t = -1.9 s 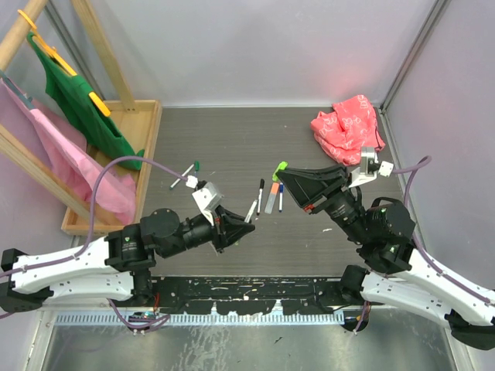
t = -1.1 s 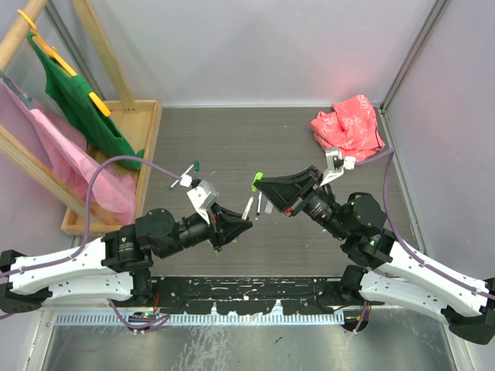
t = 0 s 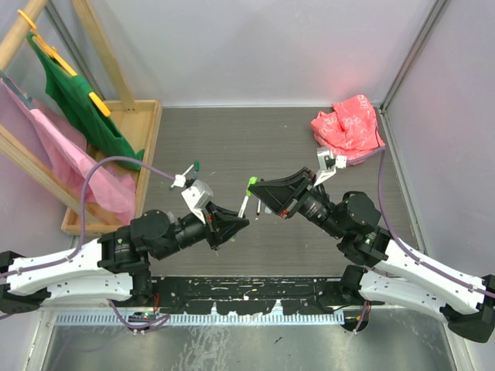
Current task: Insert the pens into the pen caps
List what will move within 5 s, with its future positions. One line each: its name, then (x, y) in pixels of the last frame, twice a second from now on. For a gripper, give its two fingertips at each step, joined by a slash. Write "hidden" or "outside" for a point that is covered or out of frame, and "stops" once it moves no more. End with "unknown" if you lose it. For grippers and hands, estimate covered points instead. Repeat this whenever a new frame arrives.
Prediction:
lime green pen cap: (251, 186) (246, 190) (244, 192) (241, 190) (241, 188) (246, 190) (253, 199) (253, 198) (254, 195) (253, 196) (250, 205)
robot's left gripper: (246, 216)/(247, 218) (244, 216)/(246, 218) (243, 214)/(245, 216) (241, 211)/(243, 213) (240, 205)/(242, 207) (248, 211)/(250, 213) (255, 220)/(257, 223) (255, 218)/(256, 221) (253, 214)/(254, 216) (253, 210)/(255, 213) (250, 219)/(252, 222)
robot's right gripper: (250, 185)/(252, 183) (246, 190)/(247, 188) (243, 191)/(244, 190) (238, 195)/(239, 193) (242, 207)/(245, 201) (257, 191)/(264, 180) (246, 187)/(255, 175) (245, 191)/(249, 183) (245, 189)/(246, 186) (241, 190)/(243, 187) (239, 200)/(240, 198)

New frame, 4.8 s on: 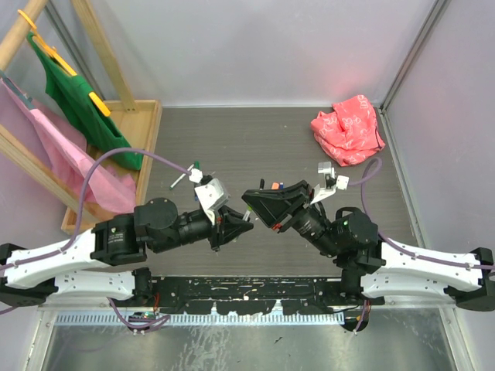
lime green pen cap: (251, 203) (248, 208) (248, 202) (249, 196) (250, 190) (243, 191) (236, 183) (245, 190) (252, 182) stops
white pen with lime end: (243, 223) (237, 227) (240, 223) (243, 220) (245, 216) (238, 217) (233, 207) (241, 210) (247, 202) (248, 201) (250, 198)
robot's left gripper: (251, 217)/(252, 220) (246, 222)/(247, 225) (255, 215)/(256, 218) (263, 210)/(265, 213) (255, 212)/(257, 214) (244, 212)/(246, 214) (236, 206)/(238, 206) (242, 211)/(244, 211) (248, 202)/(250, 202) (249, 203)/(251, 203) (249, 198)/(252, 198)
robot's right gripper: (239, 199)/(241, 196) (235, 204)/(237, 202) (242, 193)/(245, 190) (251, 197)/(257, 190) (271, 199)/(280, 190) (264, 209)/(280, 201) (272, 213)/(292, 207) (268, 224)/(291, 216) (266, 231)/(293, 221) stops

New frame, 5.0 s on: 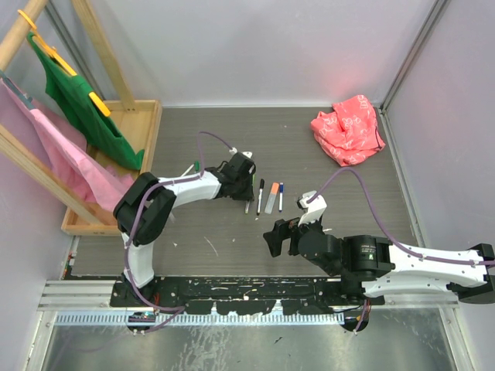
robot's left gripper: (249, 198)/(252, 198) (249, 197)/(253, 197) (249, 197)/(253, 197) (249, 197)/(252, 197) (248, 197)/(252, 197) (239, 194)/(246, 193) (203, 177)/(212, 175) (175, 175)/(185, 173) (171, 173)/(181, 172) (172, 180)/(183, 179) (174, 181)/(182, 181)

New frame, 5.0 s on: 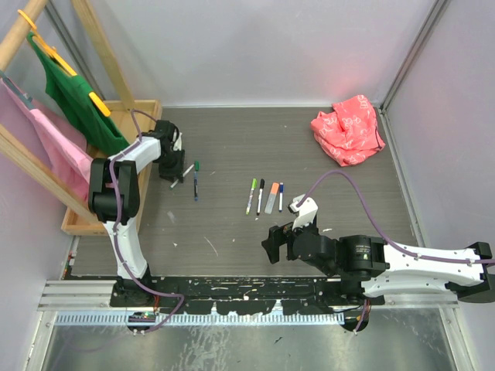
white pen with dark green end: (182, 176) (179, 175) (190, 178) (201, 181) (220, 192) (245, 208) (253, 210) (258, 212) (265, 215) (272, 217) (274, 220)
robot's left gripper: (174, 181)/(182, 181) (177, 181)/(179, 181) (176, 172)/(178, 172) (194, 177)/(196, 177) (220, 205)/(222, 205) (246, 221)/(247, 221) (253, 219)/(254, 220) (250, 216)/(256, 219) (213, 190)/(223, 192) (193, 183)/(202, 183) (191, 171)/(200, 170)
robot's right gripper: (263, 242)/(290, 230) (263, 243)/(289, 230) (262, 241)/(288, 229) (256, 236)/(283, 225) (252, 210)/(275, 207) (251, 202)/(265, 202) (252, 206)/(259, 207) (254, 206)/(256, 206) (263, 208)/(265, 209) (270, 214)/(273, 214) (272, 217)/(275, 217)

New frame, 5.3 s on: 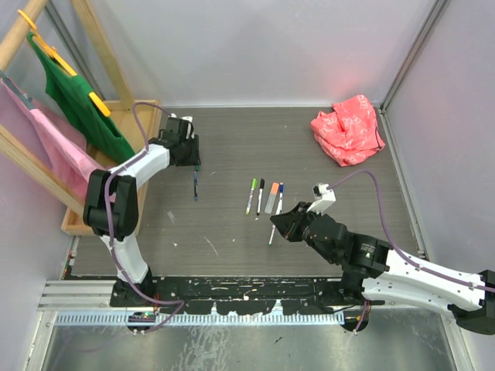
dark green pen cap: (196, 166) (196, 166) (196, 166) (196, 166) (196, 166) (196, 160) (221, 208) hidden hidden hidden (231, 223)
robot's left gripper: (190, 163)/(199, 163) (193, 166)/(200, 165) (192, 166)/(199, 166) (195, 166)/(199, 166) (196, 166)/(198, 166) (196, 158)/(198, 158) (220, 205)/(222, 206) (231, 218)/(233, 218) (231, 222)/(233, 222) (228, 214)/(236, 216) (226, 203)/(233, 206)

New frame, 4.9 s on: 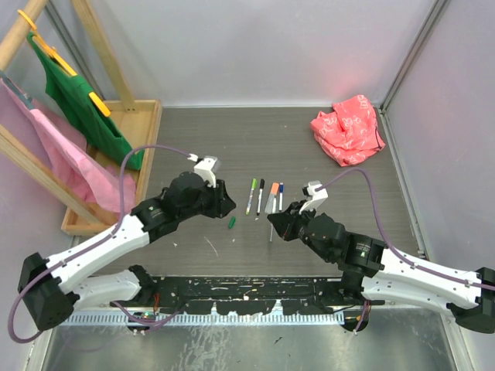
white pen with dark green end: (273, 220) (259, 212) (242, 206) (236, 203) (232, 201) (225, 202) (213, 205) (193, 211) (181, 213) (168, 214) (162, 215)
robot's left gripper: (227, 202)/(235, 204) (224, 203)/(232, 207) (232, 205)/(239, 210) (236, 206)/(241, 211) (239, 208)/(243, 211) (240, 209)/(241, 210) (221, 212)/(223, 213) (199, 217)/(202, 218) (183, 218)/(186, 220) (175, 217)/(178, 218) (170, 216)/(173, 217)
robot's right gripper: (270, 215)/(273, 214) (262, 202)/(264, 201) (239, 201)/(242, 201) (234, 199)/(236, 199) (230, 199)/(232, 199) (227, 198)/(229, 198) (240, 203)/(249, 201) (240, 214)/(253, 213) (226, 213)/(241, 215) (225, 217)/(239, 219) (228, 217)/(240, 220)

